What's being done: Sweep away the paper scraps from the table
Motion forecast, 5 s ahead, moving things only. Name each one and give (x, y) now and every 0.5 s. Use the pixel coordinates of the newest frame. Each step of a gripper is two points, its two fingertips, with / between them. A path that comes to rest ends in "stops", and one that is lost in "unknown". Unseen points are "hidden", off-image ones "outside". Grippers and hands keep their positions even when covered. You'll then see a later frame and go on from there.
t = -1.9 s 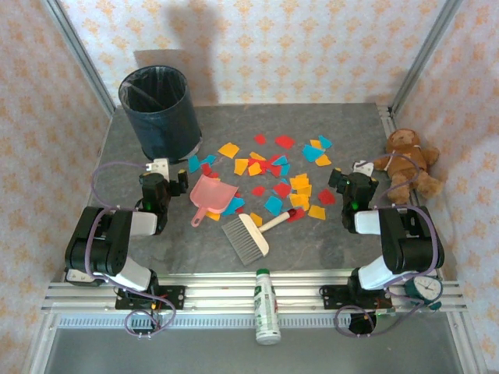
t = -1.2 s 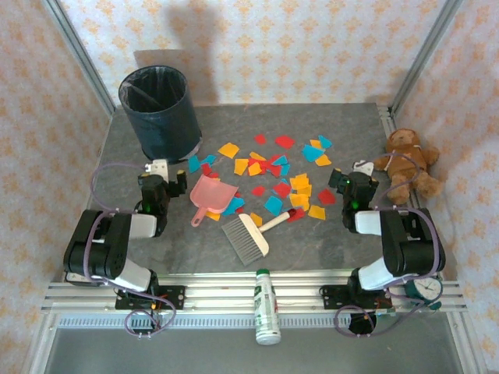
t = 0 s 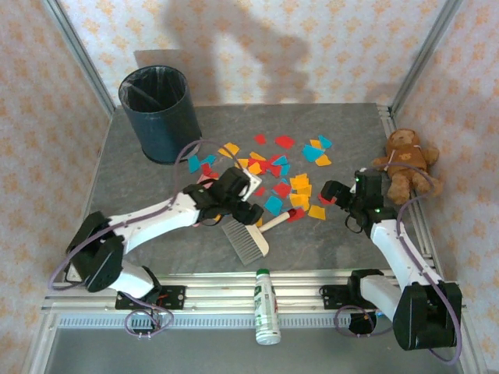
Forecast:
cream hand brush: (251, 235) (251, 235) (251, 235) (252, 236) (252, 236) (254, 233) (260, 228) (264, 224) (265, 224) (266, 223) (274, 216)
robot's left gripper: (239, 197)/(257, 211) (260, 216)/(269, 227) (263, 219)/(269, 228) (263, 227)/(267, 233) (265, 228)/(267, 231) (267, 215)/(269, 218) (269, 211)/(271, 213) (273, 208)/(275, 210) (274, 208)/(276, 210) (274, 207)/(276, 209) (258, 196)/(269, 206)
robot's right gripper: (328, 189)/(351, 200) (326, 190)/(349, 202) (325, 192)/(348, 204) (325, 193)/(348, 205) (323, 193)/(345, 205) (307, 188)/(321, 197) (295, 186)/(305, 193) (282, 188)/(290, 192) (277, 191)/(282, 194) (279, 190)/(282, 192) (288, 184)/(291, 186)

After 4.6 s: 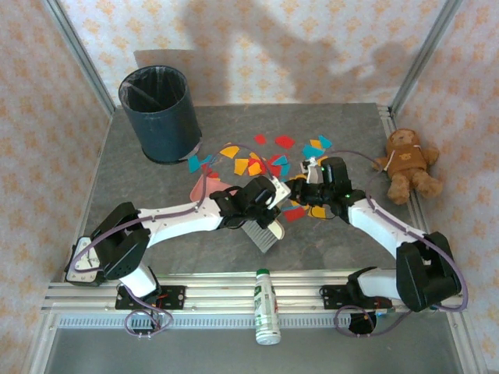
cream hand brush: (266, 223) (275, 214) (288, 201) (289, 201) (291, 202) (292, 203) (295, 201) (311, 200) (324, 204) stops
pink dustpan: (211, 197) (211, 197) (211, 197) (211, 197) (211, 197) (211, 197) (214, 196) (246, 197) (258, 209) stops
robot's left gripper: (274, 206)/(277, 210) (254, 194)/(265, 204) (203, 190)/(221, 196) (188, 205)/(205, 209) (195, 214)/(206, 217) (198, 213)/(205, 215) (199, 209)/(205, 212) (228, 207)/(233, 211) (238, 213)/(243, 220) (235, 217)/(243, 225) (235, 218)/(242, 226)
robot's right gripper: (279, 190)/(283, 191) (290, 183)/(294, 185) (306, 174)/(311, 176) (309, 175)/(314, 177) (310, 176)/(314, 177) (310, 177)/(314, 178) (313, 175)/(317, 177) (332, 175)/(337, 178) (342, 180)/(347, 182) stops

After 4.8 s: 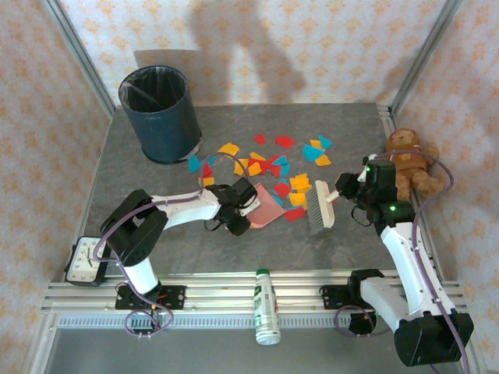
cream hand brush: (324, 205) (323, 206) (323, 206) (318, 203) (309, 202) (313, 206) (319, 201) (337, 199) (344, 205) (341, 209) (328, 209)
pink dustpan: (258, 209) (258, 208) (256, 206) (258, 201) (261, 209) (264, 220) (266, 224) (268, 226) (269, 225) (271, 225) (274, 223)
orange paper scrap: hidden hidden hidden hidden (317, 212) hidden hidden (320, 213) (320, 213) (316, 214) (307, 216)
robot's left gripper: (234, 218)/(242, 227) (234, 217)/(242, 225) (233, 220)/(237, 224) (235, 214)/(238, 218) (233, 217)/(235, 222) (237, 224)/(238, 229) (240, 226)/(241, 232) (241, 227)/(242, 232) (241, 227)/(243, 232) (245, 226)/(247, 231) (248, 225)/(250, 230)
robot's right gripper: (341, 180)/(346, 183) (340, 180)/(345, 183) (340, 180)/(345, 183) (337, 178)/(342, 180) (327, 175)/(331, 178) (332, 180)/(337, 183) (337, 178)/(342, 180) (355, 176)/(361, 179) (356, 182)/(363, 183) (339, 183)/(345, 184) (325, 184)/(331, 184)

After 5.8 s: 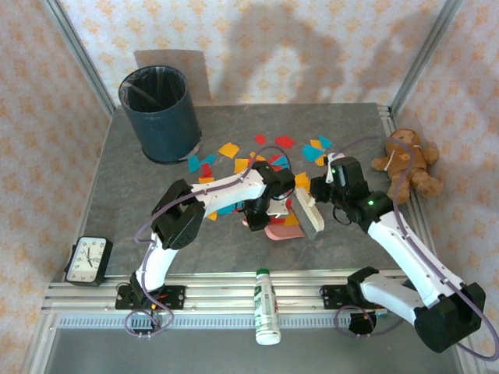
cream hand brush: (309, 210) (323, 204) (324, 205) (315, 208) (306, 208) (320, 202) (338, 196) (333, 200) (328, 203) (324, 206) (322, 207)
pink dustpan: (278, 221) (278, 220) (278, 219) (279, 219) (280, 218) (279, 209) (277, 197) (262, 165) (247, 134) (228, 103) (206, 91)
red paper scrap: hidden (299, 210) (299, 210) (294, 215) (290, 219) (288, 208) (285, 195) (269, 162) (253, 129) (233, 97) (211, 85)
orange paper scrap: (292, 219) (292, 218) (292, 218) (289, 219) (286, 220) (286, 209) (286, 196) (271, 164) (255, 131) (237, 99) (214, 86)
red paper scrap: (278, 218) (278, 218) (278, 218) (278, 218) (278, 217) (276, 208) (273, 196) (257, 166) (242, 137) (222, 108) (203, 97)
robot's left gripper: (252, 223)/(254, 228) (251, 222)/(253, 227) (251, 222)/(253, 227) (252, 221)/(254, 226) (253, 221)/(255, 226) (252, 219)/(254, 224) (248, 203)/(251, 208) (237, 185)/(241, 189) (228, 154)/(234, 157) (210, 132)/(216, 134) (194, 120)/(200, 120)
robot's right gripper: (314, 183)/(320, 183) (327, 178)/(333, 179) (329, 180)/(335, 180) (314, 181)/(320, 181) (310, 182)/(316, 182) (330, 173)/(336, 174) (349, 177)/(355, 179) (344, 180)/(350, 182) (338, 183)/(344, 185) (333, 183)/(339, 185) (331, 184)/(337, 186)

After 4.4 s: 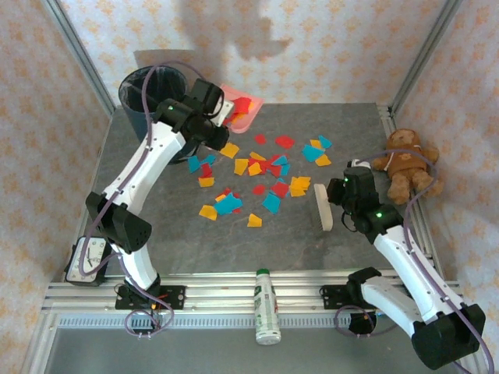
cream hand brush: (324, 206) (322, 207) (321, 208) (320, 208) (320, 208) (320, 208) (320, 208) (319, 208) (318, 208) (315, 207) (311, 204)
pink dustpan: (236, 111) (212, 94) (190, 83) (176, 69) (176, 63) (176, 64) (171, 57) (168, 57) (164, 58) (183, 81) (221, 124)
red paper scrap: (242, 105) (217, 88) (194, 75) (174, 61) (167, 62) hidden hidden hidden hidden hidden hidden
orange paper scrap: (244, 108) (220, 90) (197, 77) (178, 68) (172, 64) (170, 68) (166, 60) hidden hidden hidden hidden
red paper scrap: (230, 115) (208, 100) (189, 88) (174, 74) (169, 71) hidden hidden hidden hidden hidden hidden
robot's left gripper: (216, 137)/(221, 140) (198, 123)/(204, 124) (187, 114)/(193, 113) (182, 100)/(186, 97) (186, 92)/(188, 87) (189, 89)/(190, 83) (187, 75)/(186, 69) (184, 71)/(182, 65) (179, 71)/(177, 65) (199, 115)/(202, 111) (214, 154)/(219, 155)
robot's right gripper: (334, 184)/(340, 185) (331, 184)/(337, 186) (330, 184)/(336, 186) (329, 185)/(335, 187) (329, 185)/(335, 187) (329, 185)/(335, 187) (329, 185)/(335, 187) (329, 185)/(335, 187) (329, 185)/(335, 186) (327, 185)/(333, 186) (325, 183)/(330, 185)

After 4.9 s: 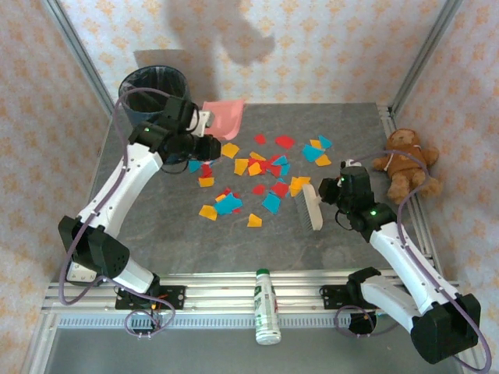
cream hand brush: (311, 206) (313, 197) (316, 187) (316, 177) (308, 159) (306, 163) (309, 178) (315, 183) (299, 190) (307, 196) (296, 201)
pink dustpan: (220, 122) (230, 142) (240, 162) (249, 180) (249, 186) (250, 187) (252, 188) (252, 191) (250, 191) (252, 194) (248, 189)
robot's left gripper: (213, 151)/(218, 151) (217, 175)/(223, 178) (221, 186)/(226, 189) (223, 197)/(227, 201) (222, 202)/(226, 206) (224, 203)/(228, 207) (225, 204)/(229, 208) (226, 206)/(231, 210) (223, 206)/(227, 210) (223, 209)/(227, 213) (220, 204)/(224, 209)
robot's right gripper: (325, 184)/(330, 185) (328, 182)/(333, 184) (335, 176)/(340, 179) (339, 154)/(343, 157) (331, 138)/(335, 142) (327, 143)/(330, 146) (327, 158)/(331, 161) (338, 157)/(343, 160) (317, 162)/(321, 165) (323, 171)/(328, 173) (314, 170)/(318, 172)

